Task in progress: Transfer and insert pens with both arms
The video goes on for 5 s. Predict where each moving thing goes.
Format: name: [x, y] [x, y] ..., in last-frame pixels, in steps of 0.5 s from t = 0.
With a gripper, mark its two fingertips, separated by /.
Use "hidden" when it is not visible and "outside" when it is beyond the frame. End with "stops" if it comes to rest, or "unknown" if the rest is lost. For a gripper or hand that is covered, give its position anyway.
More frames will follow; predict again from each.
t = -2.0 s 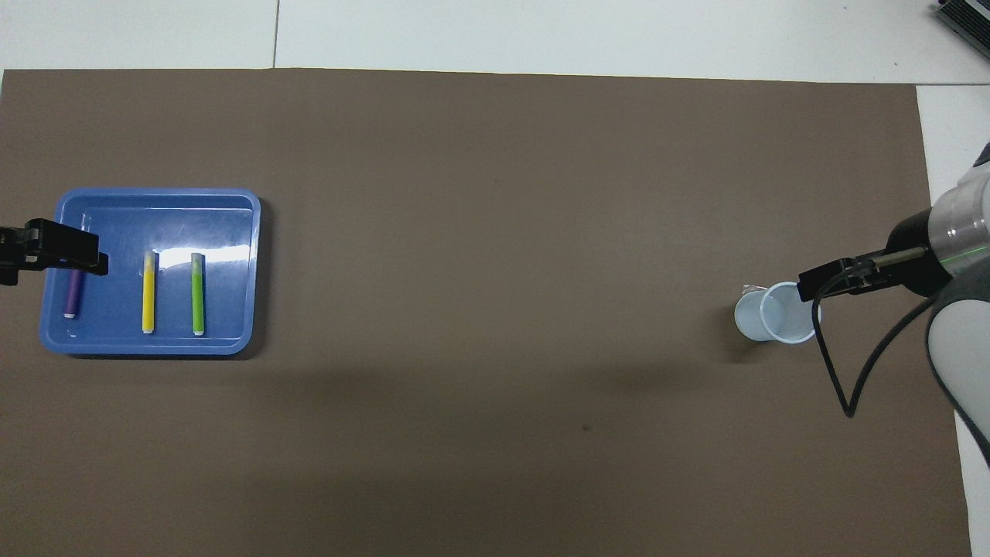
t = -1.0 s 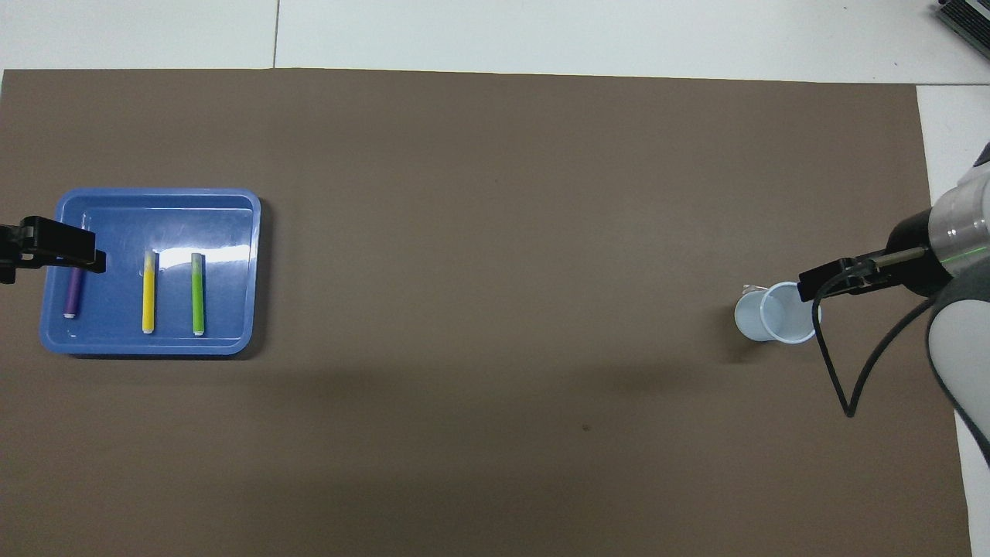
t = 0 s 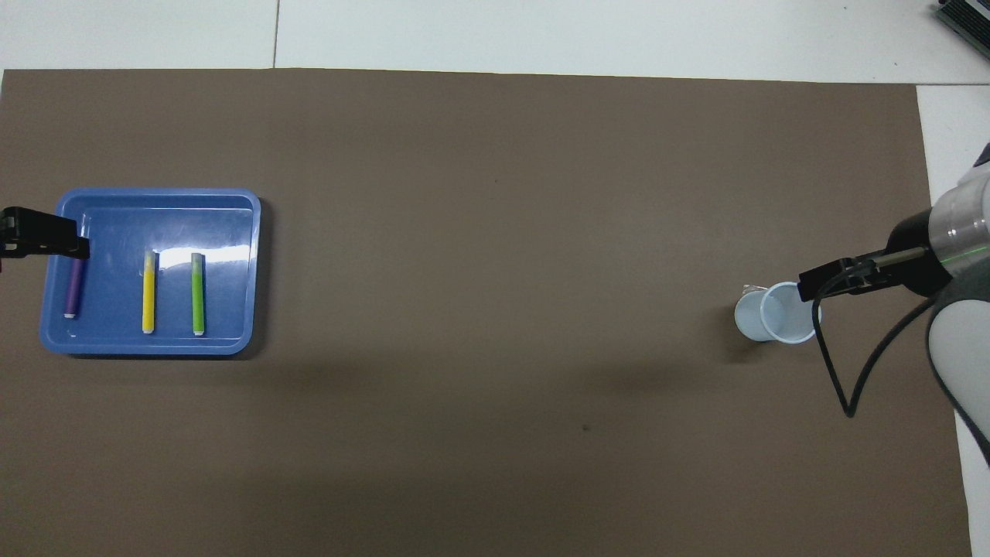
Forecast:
robot's left gripper: [78, 252]/outside [109, 273]/[33, 287] [138, 278]/[68, 291] [165, 271]/[101, 283] [191, 269]/[132, 281] [208, 269]/[152, 280] [217, 270]/[167, 280] [217, 273]/[174, 281] [202, 273]/[190, 275] stops

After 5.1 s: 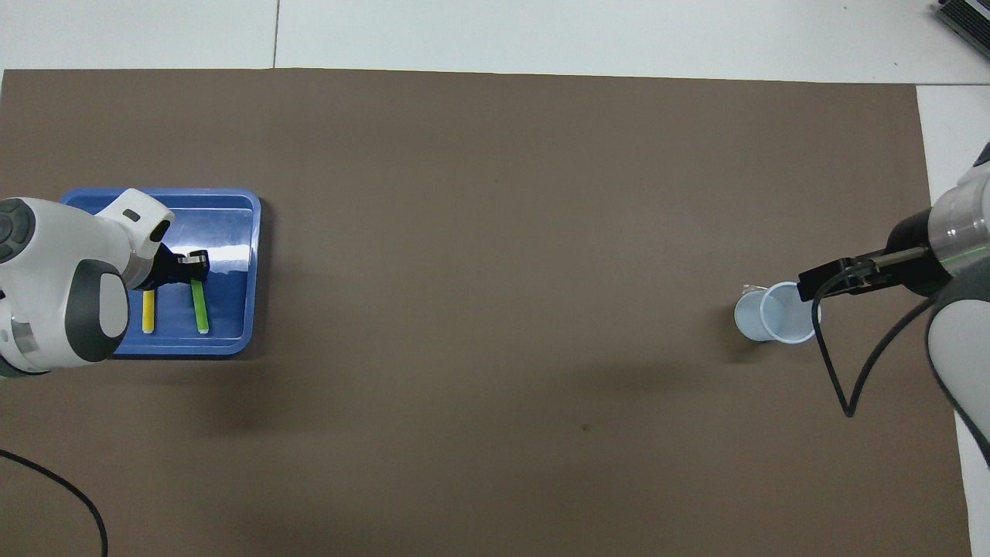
green pen: [198, 292] [192, 283] [208, 280] [239, 284] [271, 307] [314, 347] [342, 360] [395, 359] stops
robot's left gripper: [200, 272]/[190, 274] [195, 257]/[184, 261] [215, 253]/[204, 260] [232, 257]/[224, 268] [264, 296]/[258, 310] [308, 339]/[304, 353] [352, 348]/[351, 362] [380, 347]/[380, 362] stops
robot's right gripper: [880, 279]/[804, 292] [880, 279]/[804, 292] [880, 279]/[804, 292] [880, 279]/[804, 292] [862, 279]/[787, 294] [740, 294]/[672, 321] [620, 335]/[550, 330] [533, 368]/[470, 332] [442, 400]/[384, 352] [436, 404]/[377, 357] [425, 388]/[383, 355]

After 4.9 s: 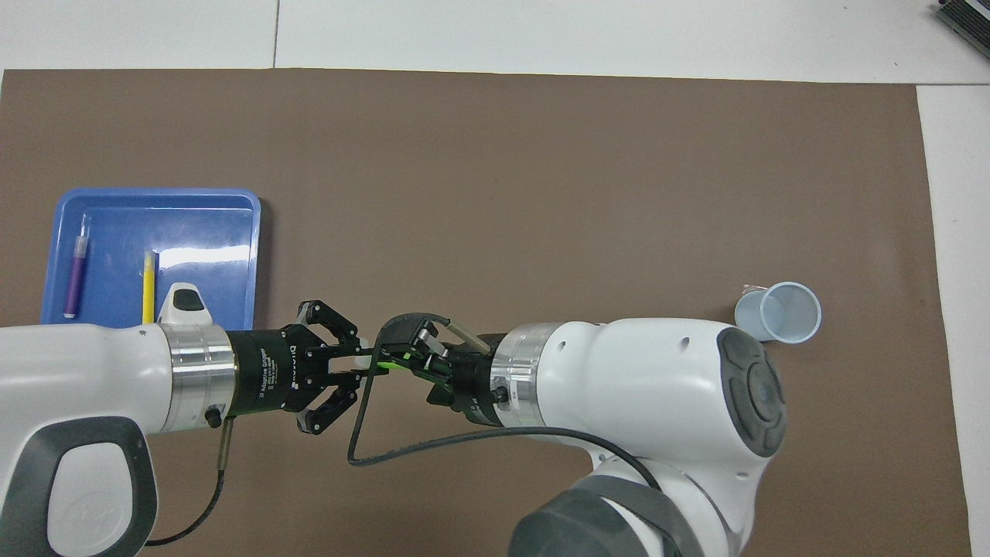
green pen: [394, 362] [394, 362] [396, 362] [396, 362] [436, 361] [499, 356] [742, 331] [779, 299] [790, 289] [800, 297] [795, 298]
robot's left gripper: [382, 351]/[382, 366] [381, 351]/[381, 366] [381, 351]/[382, 367] [378, 347]/[379, 371] [366, 333]/[367, 392] [320, 360]/[299, 407] [224, 373]/[182, 398] [132, 376]/[84, 384] [114, 361]/[64, 362] [127, 338]/[82, 338] [145, 314]/[104, 314]
robot's right gripper: [428, 391]/[381, 355] [418, 380]/[387, 357] [406, 372]/[395, 364] [409, 370]/[397, 362] [445, 367]/[433, 362] [586, 356]/[574, 357] [761, 331]/[752, 339] [795, 287]/[788, 299] [792, 292]/[786, 303] [813, 297]/[808, 309] [795, 293]/[790, 304]

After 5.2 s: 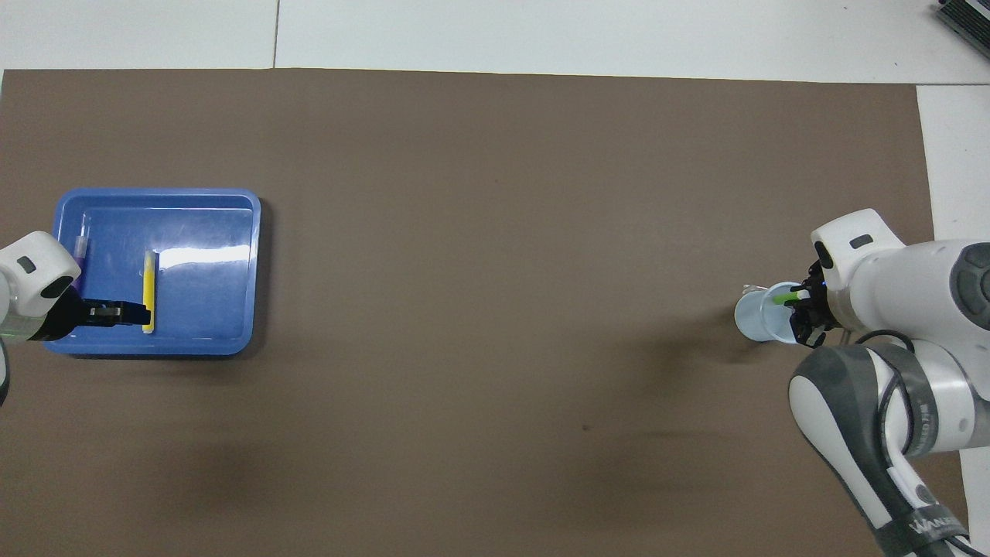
green pen: [789, 297] [780, 317] hidden hidden hidden hidden hidden [778, 319] stops
yellow pen: [148, 292] [148, 292] [148, 292] [143, 292] [142, 292] [149, 292] [175, 293] [214, 292] [248, 300] [277, 322] [303, 334]
robot's left gripper: [150, 306]/[108, 307] [152, 284]/[114, 286] [161, 280]/[122, 282] [147, 277]/[137, 278] [150, 280]/[140, 280] [147, 274]/[137, 277] [181, 280]/[172, 287] [225, 276]/[220, 287] [259, 298]/[257, 310] [272, 320]/[271, 334] [306, 331]/[305, 344]
robot's right gripper: [796, 290]/[789, 308] [794, 262]/[774, 323] [734, 284]/[702, 339] [671, 312]/[625, 353] [597, 352]/[537, 366] [548, 379]/[485, 373] [501, 400]/[438, 377] [487, 397]/[427, 366] [414, 397]/[364, 353] [369, 391]/[315, 345] [330, 390]/[274, 348]

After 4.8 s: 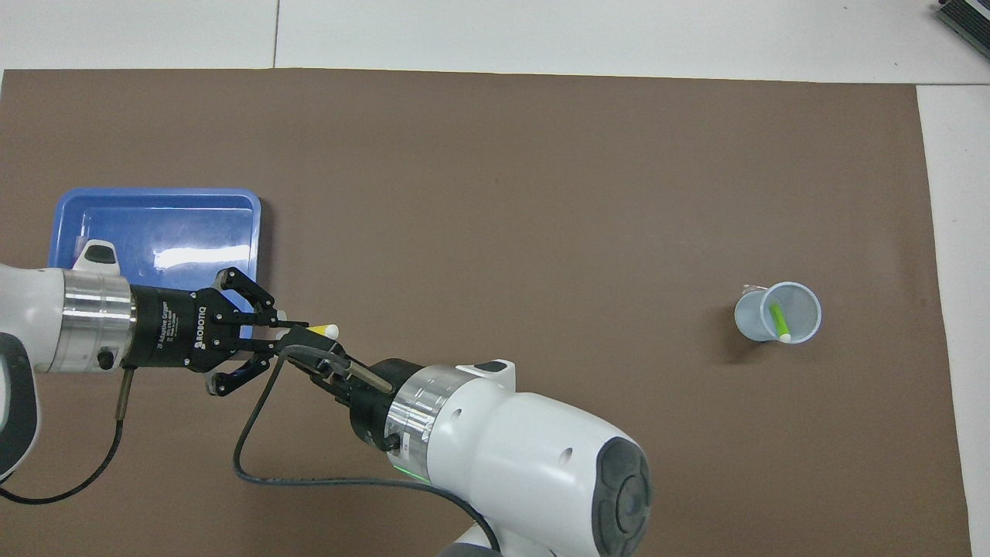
yellow pen: [305, 331] [302, 338] [300, 342] [302, 343] [306, 348] [306, 350] [306, 350] [306, 350] [306, 350] [306, 359] [327, 369]
robot's left gripper: [302, 327]/[301, 340] [304, 333]/[304, 347] [306, 336]/[305, 350] [305, 338]/[305, 352] [306, 341]/[306, 355] [305, 341]/[305, 355] [305, 341]/[305, 355] [304, 341]/[303, 354] [303, 341]/[303, 354] [302, 333]/[302, 359] [296, 306]/[296, 385]
robot's right gripper: [339, 391]/[281, 347] [334, 375]/[284, 335] [327, 362]/[288, 332] [328, 346]/[303, 327] [327, 328]/[321, 324] [337, 351]/[297, 322] [324, 343]/[306, 329] [322, 341]/[310, 331] [322, 339]/[311, 331] [318, 341]/[307, 333] [347, 351]/[334, 346]

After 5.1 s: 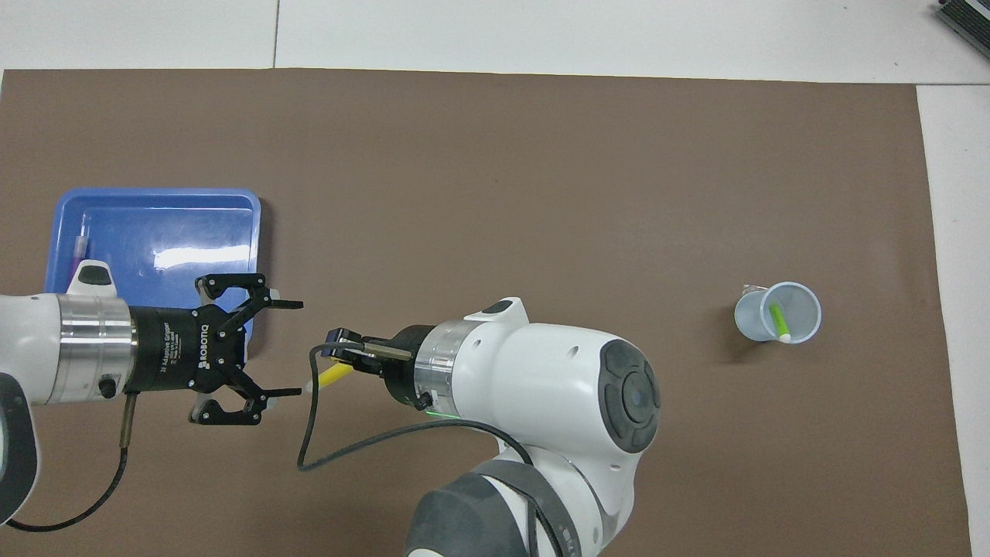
yellow pen: [336, 371] [450, 369] [595, 347] [673, 333] hidden hidden hidden [775, 302] [775, 302] hidden hidden
robot's left gripper: [297, 307]/[296, 385] [288, 349]/[249, 411] [194, 361]/[134, 391] [127, 360]/[60, 370] [113, 326]/[49, 327] [129, 310]/[70, 309] [138, 306]/[81, 303] [132, 300]/[75, 292] [117, 306]/[63, 293] [122, 294]/[70, 282] [117, 282]/[65, 270]
robot's right gripper: [349, 356]/[335, 351] [454, 348]/[441, 349] [613, 326]/[603, 334] [742, 274]/[739, 287] [773, 275]/[771, 288] [787, 296]/[785, 308] [794, 300]/[790, 312] [790, 289]/[774, 326] [761, 282]/[731, 335] [670, 320]/[622, 352] [601, 362]/[544, 355]

